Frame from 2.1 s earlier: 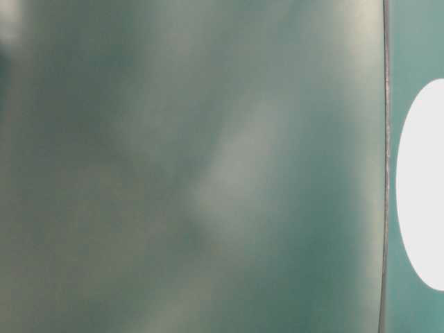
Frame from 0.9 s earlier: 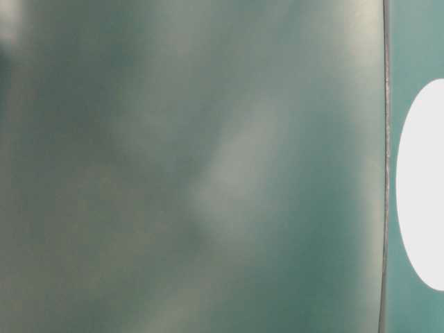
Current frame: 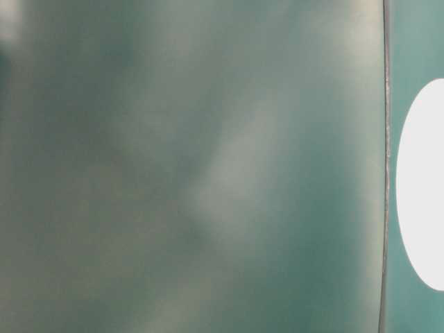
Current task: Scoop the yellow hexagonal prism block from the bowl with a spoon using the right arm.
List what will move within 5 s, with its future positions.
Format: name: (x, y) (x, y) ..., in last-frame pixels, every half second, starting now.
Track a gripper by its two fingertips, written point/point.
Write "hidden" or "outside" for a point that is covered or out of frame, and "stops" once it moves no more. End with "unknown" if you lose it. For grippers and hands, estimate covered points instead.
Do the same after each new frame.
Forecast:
red plastic spoon: hidden hidden hidden hidden hidden hidden hidden hidden (357, 61) (368, 75) (401, 96)
robot's right gripper: outside outside outside outside outside outside outside outside outside/(325, 6) (320, 47)/(322, 55) (380, 90)/(373, 94)

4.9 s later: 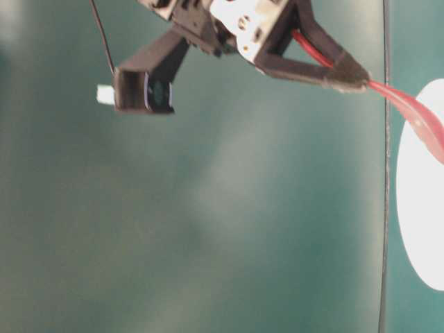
red plastic spoon: (394, 96) (421, 96) (426, 108) (431, 120) (433, 134) (427, 154) (420, 174) (411, 171) (344, 170) (256, 153) (249, 149)
yellow hexagonal block: hidden hidden hidden hidden hidden hidden hidden (434, 235) (350, 227) (251, 208) (246, 196)
robot's right gripper: (360, 84)/(356, 88) (408, 93)/(398, 97) (422, 112)/(409, 112) (406, 136)/(395, 133) (428, 136)/(414, 134) (411, 178)/(398, 171) (411, 179)/(399, 171) (386, 157)/(376, 149) (322, 146)/(318, 140) (229, 121)/(236, 119) (210, 106)/(219, 106)

